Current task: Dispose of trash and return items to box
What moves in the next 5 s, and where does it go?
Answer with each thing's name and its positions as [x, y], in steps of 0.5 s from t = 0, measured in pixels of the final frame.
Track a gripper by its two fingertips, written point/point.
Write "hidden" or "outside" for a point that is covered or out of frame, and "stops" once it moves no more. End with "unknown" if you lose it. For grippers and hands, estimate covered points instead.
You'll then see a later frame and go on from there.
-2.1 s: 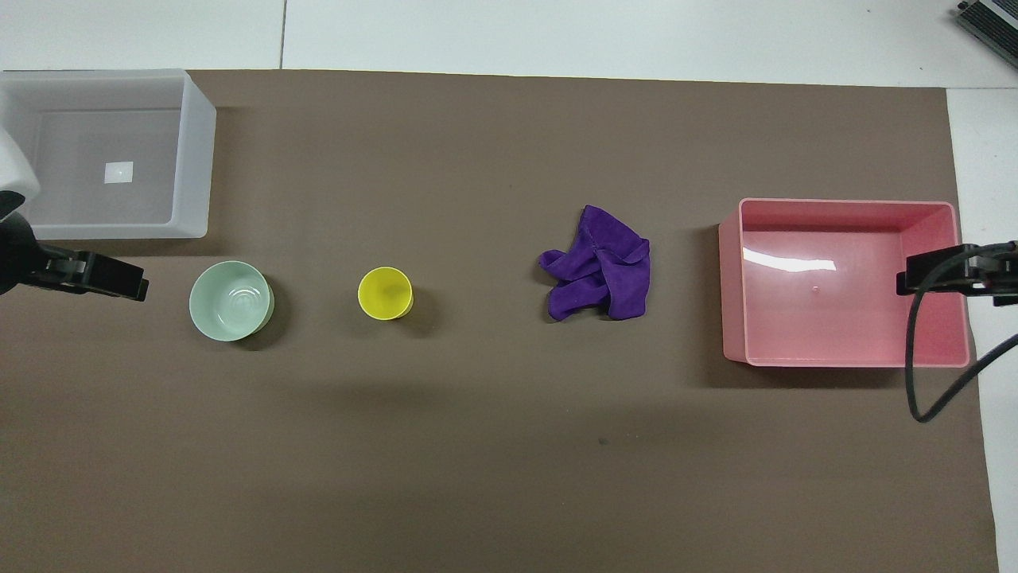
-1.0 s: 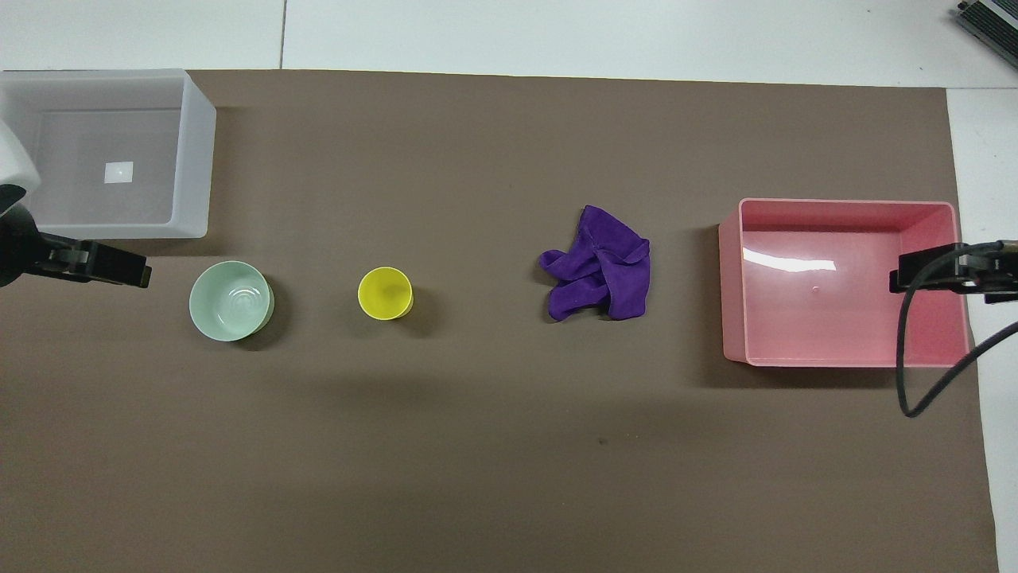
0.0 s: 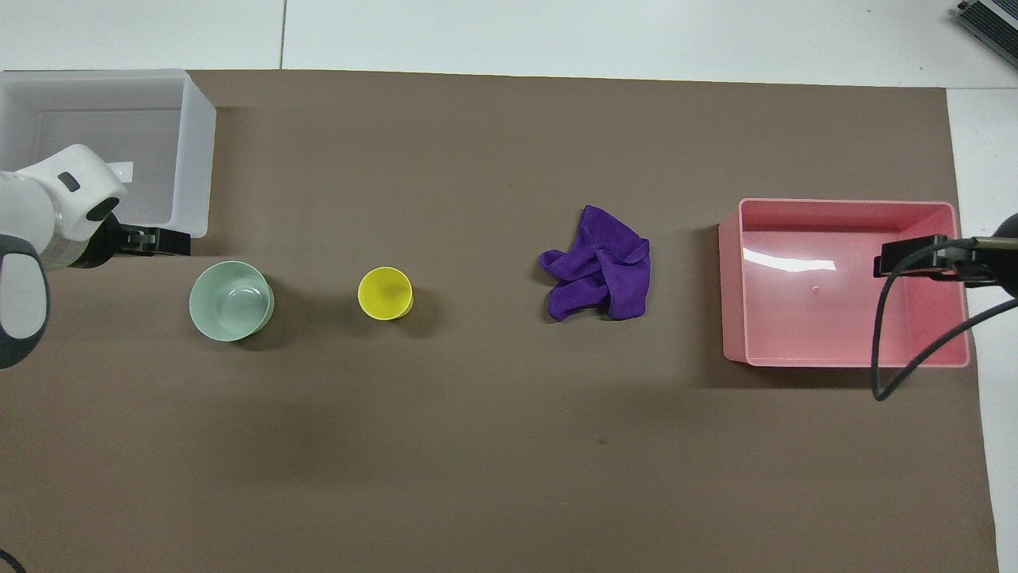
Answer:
green bowl: [231, 301] [231, 301] [231, 301] [231, 301] [230, 297] [225, 273] [205, 238] [192, 196] [168, 164] [132, 135] [80, 135]
purple cloth: [600, 267] [600, 267] [600, 267] [600, 267] [599, 267] [599, 266] [621, 268] [720, 277] [830, 276] [938, 272] [882, 292]
robot's left gripper: [180, 248]/[114, 246] [201, 266]/[139, 266] [216, 294]/[159, 298] [224, 301]/[170, 307] [219, 306]/[189, 310] [189, 280]/[188, 280] [167, 245]/[166, 245] [147, 197]/[146, 197] [137, 169]/[135, 169] [91, 139]/[89, 139] [19, 144]/[18, 144]
robot's right gripper: [962, 275]/[877, 267] [836, 251]/[762, 251] [708, 250]/[643, 252] [633, 261]/[576, 266] [617, 279]/[563, 285] [601, 287]/[578, 289] [619, 283]/[614, 283] [707, 284]/[701, 283] [859, 275]/[852, 275] [978, 275]/[970, 276] [897, 303]/[891, 304]

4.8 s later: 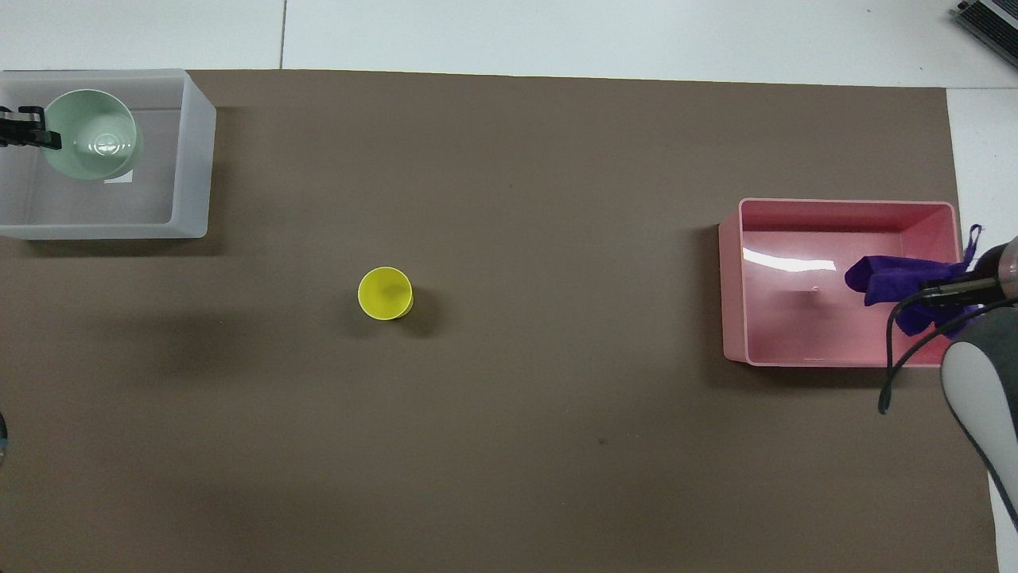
green bowl: [92, 135] [64, 135] [81, 152] [95, 164] [96, 166] [95, 167] hidden [95, 167] stops
purple cloth: [911, 286] [844, 298] [829, 297] [821, 300] stops
robot's left gripper: [48, 141]/[47, 141] [9, 142]/[8, 142] [38, 155]/[36, 155] [58, 171]/[43, 173] [67, 144]/[4, 150] [154, 165]/[86, 160] [249, 201]/[184, 195] [338, 235]/[275, 232] [367, 275]/[307, 271] [377, 290]/[330, 288] [366, 294]/[364, 294]
robot's right gripper: [948, 293]/[941, 294] [857, 313]/[852, 313] [843, 315]/[835, 316] [875, 300]/[827, 304] [906, 275]/[832, 268] [930, 268]/[847, 257] [971, 271]/[879, 257] [1011, 276]/[914, 264] [1011, 282]/[915, 270] [992, 308]/[900, 297] [1002, 317]/[910, 307]

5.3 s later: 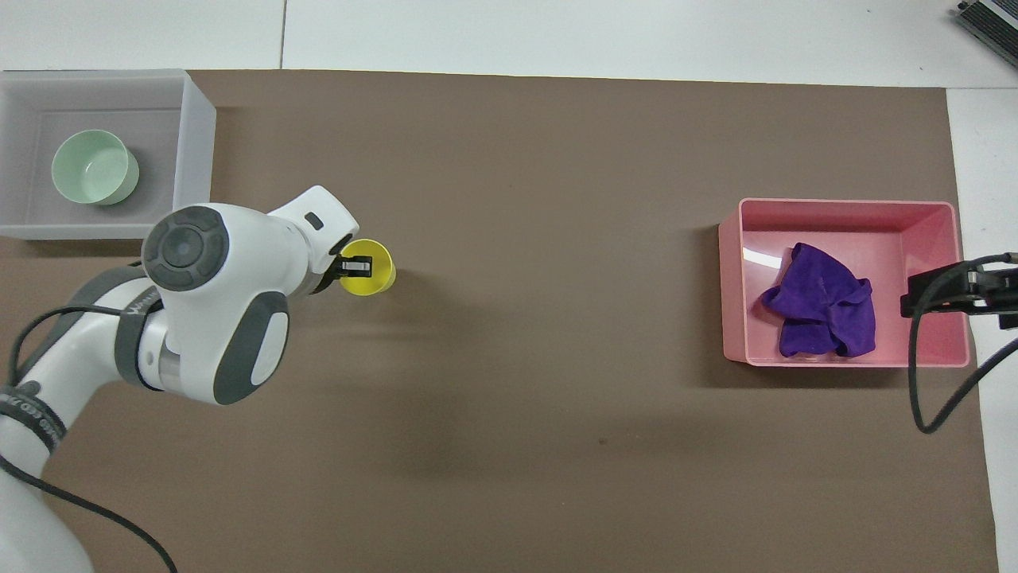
yellow cup: [366, 267] [225, 185] [93, 141] [72, 132] [72, 145] [82, 155] stops
robot's left gripper: [346, 269]/[344, 269] [192, 184]/[189, 184] [57, 148]/[54, 148] [37, 140]/[35, 140] [38, 153]/[36, 154] [48, 162]/[46, 163] [62, 160]/[28, 170] [68, 134]/[1, 138] [145, 186]/[71, 175] [172, 232]/[91, 215] [131, 242]/[41, 223]
robot's right gripper: [1000, 318]/[908, 308] [1000, 318]/[908, 307] [1001, 316]/[909, 305] [1001, 312]/[909, 301] [1008, 308]/[916, 296] stops

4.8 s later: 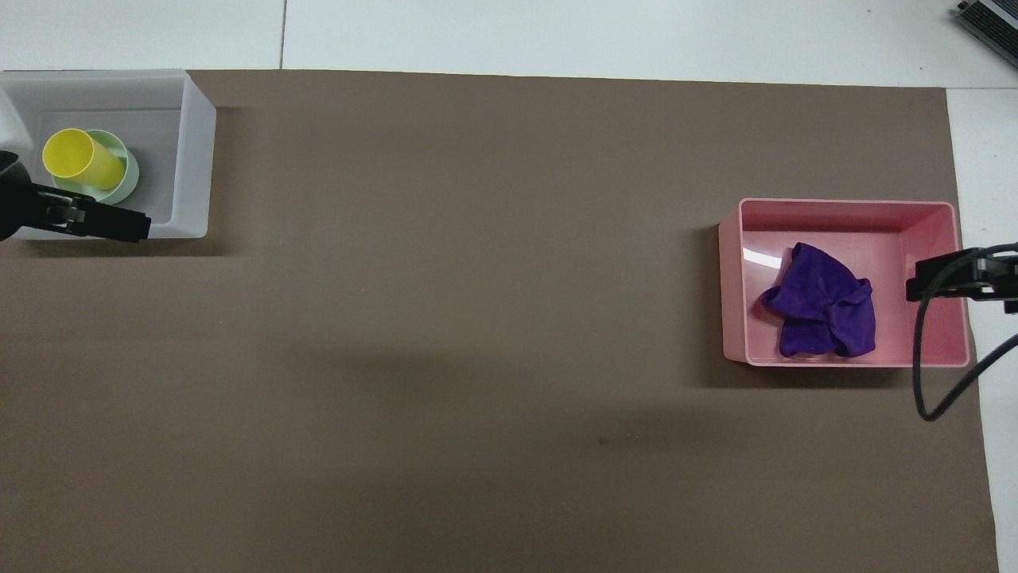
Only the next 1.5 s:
robot's left gripper: [138, 227]/[49, 209] [126, 253]/[36, 234] [122, 257]/[32, 238] [113, 259]/[22, 242]

